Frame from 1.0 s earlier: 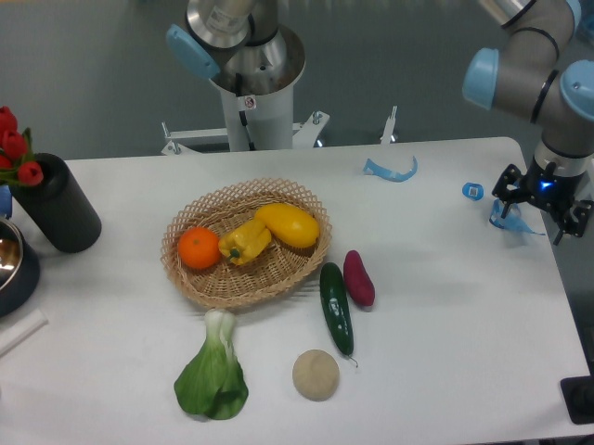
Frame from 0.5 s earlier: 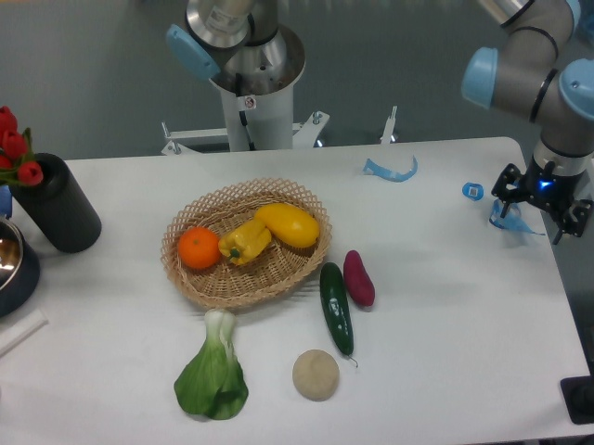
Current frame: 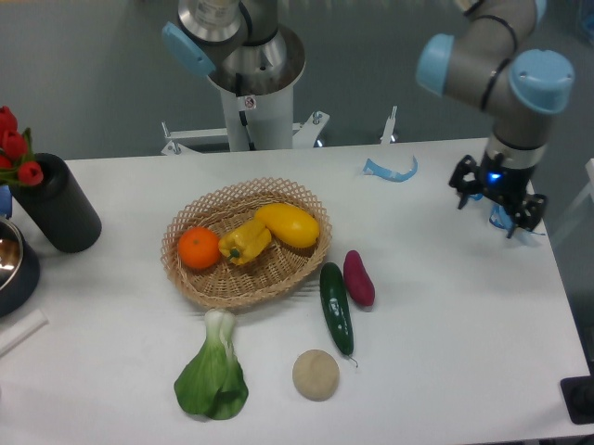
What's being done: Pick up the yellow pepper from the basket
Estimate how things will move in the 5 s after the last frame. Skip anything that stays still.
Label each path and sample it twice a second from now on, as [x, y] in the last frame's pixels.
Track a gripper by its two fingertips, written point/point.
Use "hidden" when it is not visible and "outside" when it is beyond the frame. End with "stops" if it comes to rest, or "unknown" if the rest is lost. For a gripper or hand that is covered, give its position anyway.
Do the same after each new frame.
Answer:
yellow bell pepper: [245, 242] [245, 242] [245, 242] [245, 242] [245, 242] [245, 242] [245, 241] [251, 245] [268, 248] [331, 248] [415, 249]
gripper: [509, 232]/[464, 206] [448, 232]/[408, 203] [371, 237]/[333, 206] [304, 245]/[270, 212] [284, 238]/[250, 206] [278, 248]/[244, 216] [274, 250]/[244, 220] [265, 249]/[251, 235] [277, 251]/[261, 238] [346, 248]/[326, 236] [440, 246]/[416, 236]

